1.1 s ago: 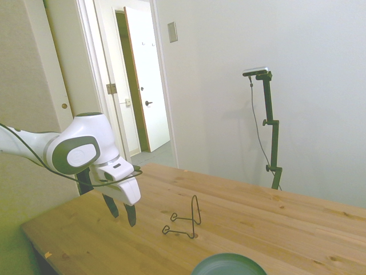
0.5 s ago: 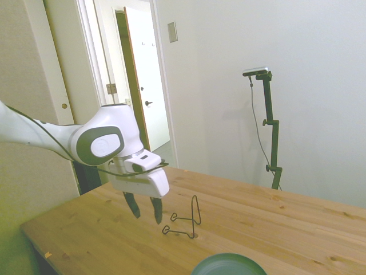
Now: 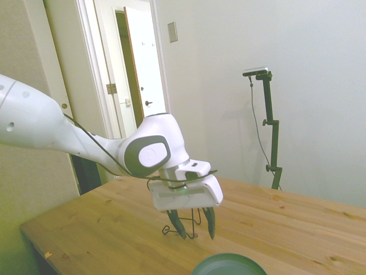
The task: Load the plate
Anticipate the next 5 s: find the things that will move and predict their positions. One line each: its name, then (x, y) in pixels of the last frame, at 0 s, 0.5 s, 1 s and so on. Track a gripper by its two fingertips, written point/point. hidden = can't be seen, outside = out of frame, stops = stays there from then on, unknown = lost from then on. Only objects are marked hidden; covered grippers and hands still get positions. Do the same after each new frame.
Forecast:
green plate: (229, 274) (229, 274) (229, 274) (229, 274) (229, 274) (229, 274) (229, 274) (224, 274) (206, 274) (197, 269) (187, 238)
gripper: (210, 234)/(185, 234) (238, 247)/(209, 248) (267, 251)/(236, 254) (257, 261)/(227, 263) (260, 263)/(231, 263) (260, 263)/(232, 267) (260, 263)/(236, 268) (253, 266)/(242, 268) (236, 273)/(236, 273) (227, 259)/(227, 259) (219, 216)/(219, 216)

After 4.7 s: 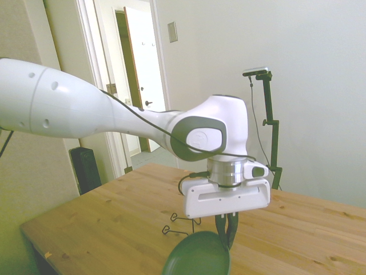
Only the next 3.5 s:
green plate: (196, 263) (181, 221) (176, 176) (176, 181) (177, 185) (183, 191) (184, 196) (180, 199)
gripper: (226, 246)/(226, 246) (204, 196)/(204, 196) (191, 153)/(191, 153) (194, 150)/(194, 150) (182, 161)/(182, 161) (185, 167)/(185, 167) (188, 173)/(188, 173) (183, 179)/(183, 179)

